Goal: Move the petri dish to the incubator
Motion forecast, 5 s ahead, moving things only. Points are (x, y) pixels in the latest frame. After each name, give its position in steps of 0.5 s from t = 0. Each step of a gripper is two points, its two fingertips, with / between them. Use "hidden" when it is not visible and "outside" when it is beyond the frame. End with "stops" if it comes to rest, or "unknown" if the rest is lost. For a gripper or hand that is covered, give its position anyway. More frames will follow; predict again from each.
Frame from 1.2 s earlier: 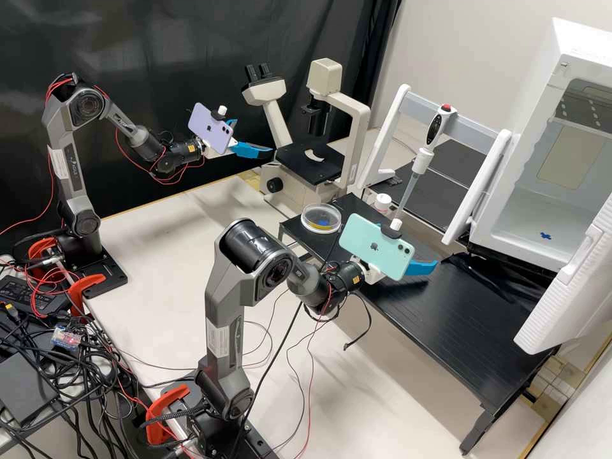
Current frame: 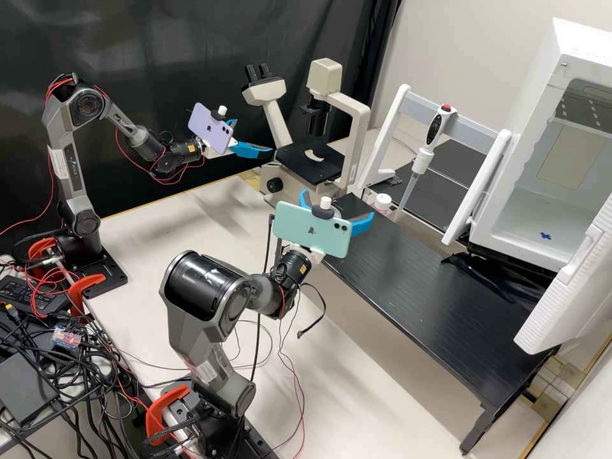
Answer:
clear petri dish with yellow contents: (321, 219) (321, 219) (321, 219) (323, 219) (325, 218) (328, 217) (373, 243) (441, 251) (513, 255) hidden hidden
robot's right gripper: (372, 217)/(310, 193) (348, 226)/(290, 209) (341, 226)/(313, 215) (342, 227)/(315, 216) (345, 228)/(317, 217) (348, 229)/(320, 218) (388, 251)/(361, 235) (471, 265)/(442, 242) (538, 270)/(509, 244) (564, 249)/(535, 225) (571, 249)/(543, 227)

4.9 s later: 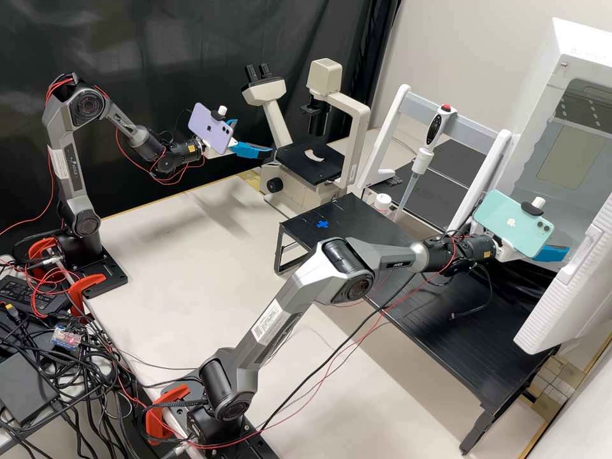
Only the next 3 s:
robot's right gripper: (568, 248)/(540, 227) (580, 251)/(553, 229) (573, 243)/(545, 222) (585, 256)/(529, 216) (578, 259)/(522, 218) (563, 276)/(508, 228) (509, 269)/(451, 219)

